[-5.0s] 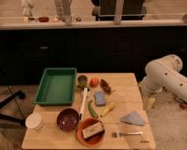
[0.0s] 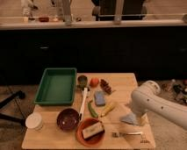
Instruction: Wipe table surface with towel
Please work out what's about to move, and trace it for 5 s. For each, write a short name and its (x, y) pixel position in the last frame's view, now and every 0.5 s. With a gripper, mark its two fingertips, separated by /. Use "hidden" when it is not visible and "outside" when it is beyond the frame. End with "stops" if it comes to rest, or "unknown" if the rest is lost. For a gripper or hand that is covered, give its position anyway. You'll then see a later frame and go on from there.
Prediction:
robot's right gripper: (139, 124)/(125, 106) (137, 126)/(123, 109) (137, 128)/(123, 111) (136, 128)/(122, 112) (136, 129)/(121, 113) (135, 130)/(120, 114) (134, 130)/(120, 115) (133, 130)/(120, 116) (132, 130)/(119, 116) (134, 130)/(120, 113) (137, 127)/(124, 110)

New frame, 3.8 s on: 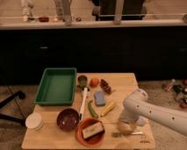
blue-grey towel: (134, 119) (134, 119) (133, 119) (133, 119) (132, 119) (131, 119) (130, 119) (129, 119) (128, 120) (127, 120) (125, 119)
robot's right gripper: (132, 130)/(119, 116) (134, 130)/(119, 115) (136, 128)/(123, 111) (137, 126)/(126, 109) (139, 126)/(128, 109) (135, 121)/(131, 114) (133, 118)/(132, 117) (133, 117)/(133, 116) (131, 118)/(130, 117) (131, 118)/(131, 117) (134, 114)/(134, 113)

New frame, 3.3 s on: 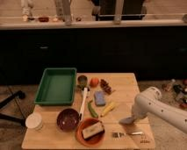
blue-grey towel: (130, 119) (129, 119) (128, 120) (126, 119) (124, 119) (122, 118) (126, 122) (132, 118) (129, 114) (124, 118) (130, 120)
robot's right gripper: (133, 118)/(133, 117) (132, 117)/(131, 116) (130, 118)/(130, 117) (134, 116)/(133, 115) (132, 111)/(131, 111) (126, 115)/(125, 114) (131, 120)/(131, 119) (137, 115)/(137, 114) (133, 112)/(133, 111) (129, 115)/(128, 114) (132, 119)/(131, 118)

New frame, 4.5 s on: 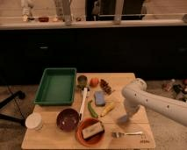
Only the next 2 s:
blue-grey towel: (124, 118) (130, 120) (133, 121) (131, 117) (130, 117)
robot's right gripper: (129, 115)/(128, 114) (132, 119)/(131, 118) (140, 118)/(139, 117) (137, 114)/(136, 113) (134, 115)/(133, 114)

